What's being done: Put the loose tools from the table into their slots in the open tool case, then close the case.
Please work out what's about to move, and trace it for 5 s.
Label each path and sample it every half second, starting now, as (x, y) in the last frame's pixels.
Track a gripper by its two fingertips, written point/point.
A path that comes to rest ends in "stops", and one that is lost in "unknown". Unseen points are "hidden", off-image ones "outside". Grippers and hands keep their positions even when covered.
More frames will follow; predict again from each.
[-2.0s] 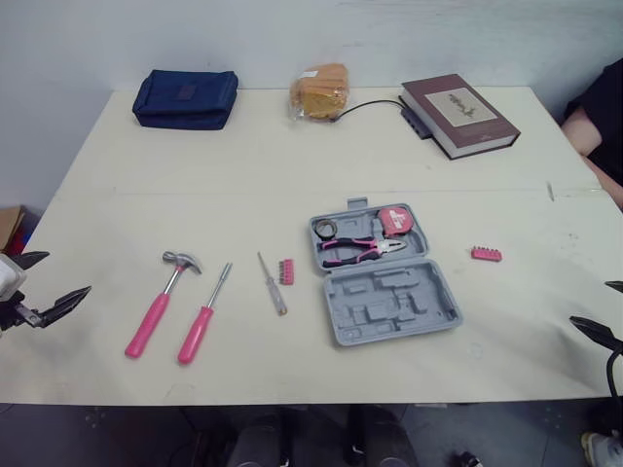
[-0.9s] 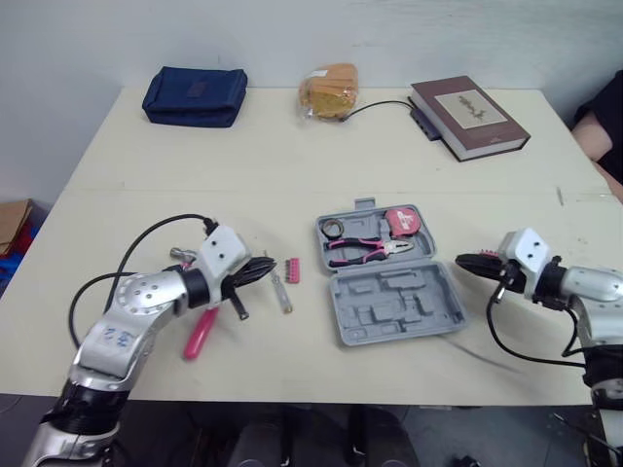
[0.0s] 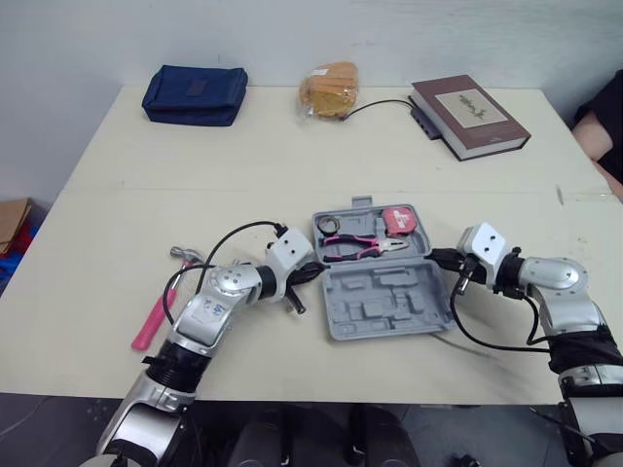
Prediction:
grey tool case: (381, 271) (383, 279) (385, 300) (385, 300) (386, 300) (383, 299) stops
left gripper: (322, 265)/(324, 269) (326, 277)/(326, 282) (327, 289)/(326, 293) (312, 289)/(314, 293) (154, 252)/(181, 294) (148, 251)/(181, 287) (142, 250)/(182, 280) (196, 264)/(237, 285) (247, 280)/(285, 294) (260, 285)/(291, 289) (254, 282)/(278, 282)
right gripper: (426, 253)/(424, 257) (428, 263)/(427, 266) (432, 288)/(432, 291) (471, 283)/(470, 287) (572, 270)/(543, 308) (547, 261)/(520, 301) (522, 251)/(496, 294) (478, 252)/(461, 300) (456, 259)/(446, 310) (443, 257)/(434, 309) (440, 255)/(430, 307)

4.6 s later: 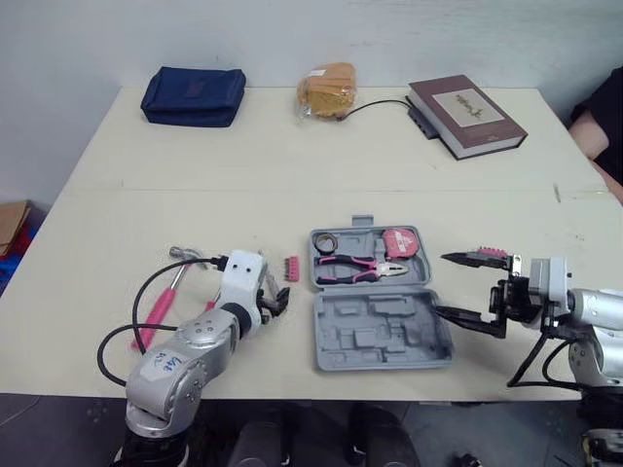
clear tester screwdriver: (274, 284) (278, 283) (281, 281) (278, 281) (267, 280) (248, 272) (300, 272) (331, 281) (353, 291) (366, 298) (365, 297)
left gripper: (262, 286)/(290, 287) (252, 281)/(275, 280) (242, 276)/(261, 274) (262, 287)/(288, 286) (261, 290)/(276, 289) (244, 283)/(252, 282) (303, 268)/(309, 276) (331, 275)/(336, 284) (345, 289)/(350, 297) (355, 297)/(360, 305) (358, 296)/(364, 306)
right gripper: (440, 256)/(431, 308) (440, 255)/(430, 307) (439, 254)/(429, 305) (444, 261)/(434, 311) (447, 260)/(439, 311) (450, 255)/(442, 305) (460, 263)/(450, 314) (465, 269)/(453, 320) (468, 274)/(455, 325) (467, 275)/(453, 326) (460, 270)/(445, 321)

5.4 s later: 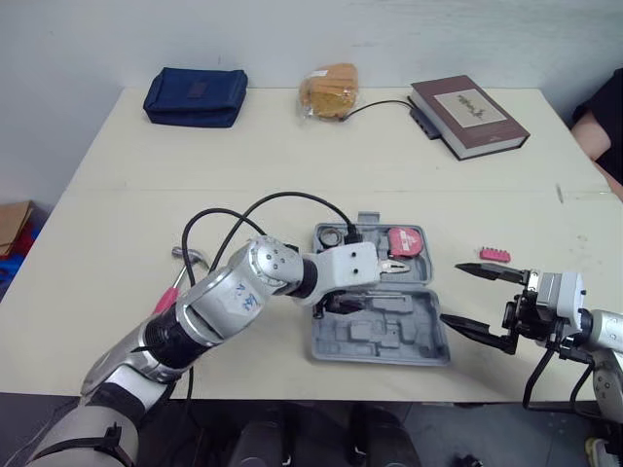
grey tool case: (377, 294) (377, 294) (377, 294) (377, 294) (376, 294) (374, 294) (373, 294) (367, 293) (361, 293) stops
clear tester screwdriver: (365, 297) (365, 297) (365, 297) (365, 297) (364, 297) (361, 298) (360, 298) (355, 298) (348, 298) stops
pink-handled hammer: (169, 296) (169, 296) (169, 296) (169, 296) (169, 296) (168, 298) (166, 299) (160, 303) (153, 308) (149, 310) (147, 312)
pink bit holder: hidden hidden (294, 270) (294, 270) (294, 270) hidden (290, 271) (285, 272) (278, 274) stops
left gripper: (361, 296)/(366, 307) (363, 292)/(367, 299) (363, 290)/(366, 294) (359, 293)/(361, 297) (357, 295)/(359, 299) (341, 308)/(343, 312) (192, 282)/(215, 316) (50, 288)/(97, 318) outside (75, 303)/(125, 315) (109, 311)/(152, 322)
right gripper: (455, 266)/(439, 317) (456, 268)/(440, 318) (457, 269)/(440, 319) (457, 267)/(440, 318) (460, 271)/(443, 319) (464, 272)/(446, 320) (508, 273)/(480, 316) (584, 280)/(547, 316) (583, 280)/(550, 319) (481, 263)/(462, 314) (412, 271)/(405, 330)

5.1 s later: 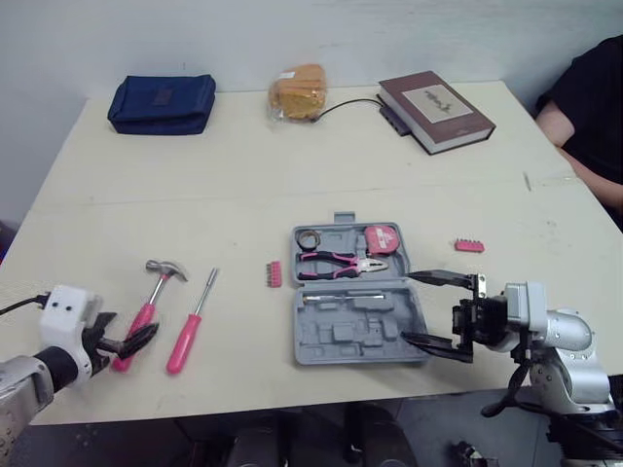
pink-handled hammer: (147, 312) (151, 309) (184, 303) (276, 288) (342, 285) (360, 307) (365, 312) stops
pink bit holder: (274, 274) (278, 273) (279, 273) hidden hidden hidden hidden hidden hidden (287, 271) (287, 272)
left gripper: (117, 313)/(159, 324) (132, 307)/(164, 317) (174, 305)/(188, 312) (263, 284)/(272, 299) (329, 277)/(334, 296) (348, 298)/(353, 316) (353, 300)/(360, 326) (357, 293)/(367, 327) (388, 282)/(389, 298) (373, 303)/(376, 307) (372, 306)/(375, 310)
right gripper: (406, 274)/(400, 335) (406, 270)/(398, 329) (417, 264)/(405, 320) (446, 264)/(431, 317) (468, 271)/(452, 321) (477, 291)/(461, 341) (479, 297)/(462, 346) (478, 297)/(461, 345) (472, 291)/(455, 339) (471, 286)/(453, 334) (469, 284)/(451, 333)

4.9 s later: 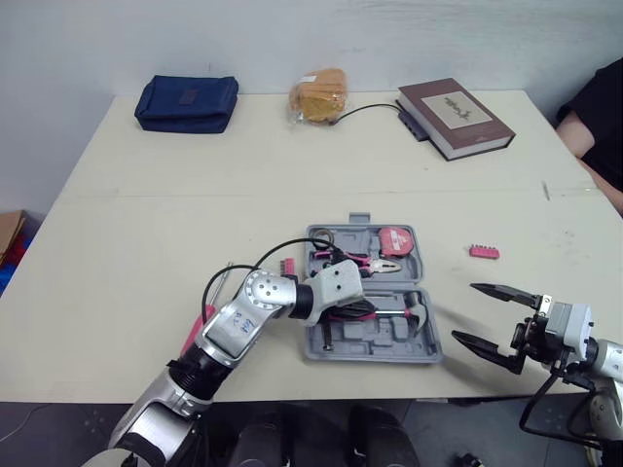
left gripper: (372, 306)/(375, 309) (375, 310)/(378, 313) (366, 292)/(369, 296) (246, 244)/(263, 282) (109, 289)/(127, 323) (12, 338)/(33, 358) (72, 300)/(117, 322) (177, 273)/(222, 294) (240, 276)/(277, 287) (257, 275)/(286, 282) (266, 272)/(286, 277)
right gripper: (469, 284)/(452, 333) (468, 282)/(449, 331) (469, 281)/(449, 328) (502, 272)/(480, 319) (567, 278)/(538, 320) (610, 281)/(576, 317) (547, 253)/(515, 291) (492, 243)/(466, 286) (470, 244)/(448, 292) (465, 242)/(443, 290) (461, 237)/(439, 286)

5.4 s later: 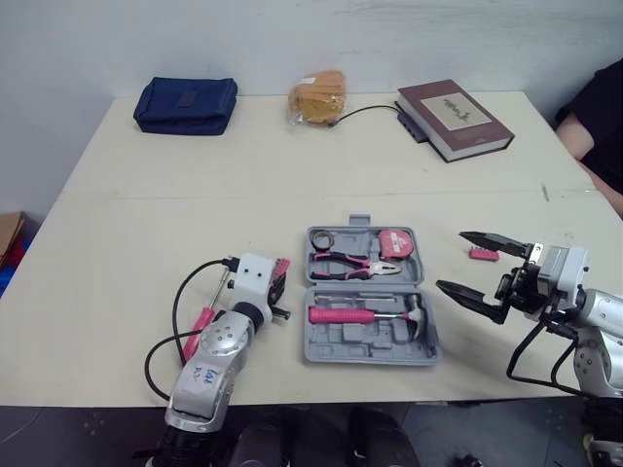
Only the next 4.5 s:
pink bit holder: (279, 270) (265, 267) (311, 311) (316, 336) (324, 332) (330, 329) stops
left gripper: (273, 270)/(286, 273) (258, 264)/(272, 271) (308, 300)/(308, 324) (311, 325)/(314, 344) (318, 323)/(322, 340) (325, 319)/(331, 341) (326, 314)/(332, 337) (319, 310)/(318, 315) (324, 324)/(323, 329) (325, 322)/(324, 327)
right gripper: (458, 233)/(436, 282) (458, 232)/(435, 280) (436, 265)/(425, 319) (427, 293)/(423, 350) (423, 284)/(417, 341) (422, 282)/(415, 337) (424, 285)/(417, 340) (422, 286)/(416, 340) (433, 289)/(425, 342) (434, 285)/(426, 338)

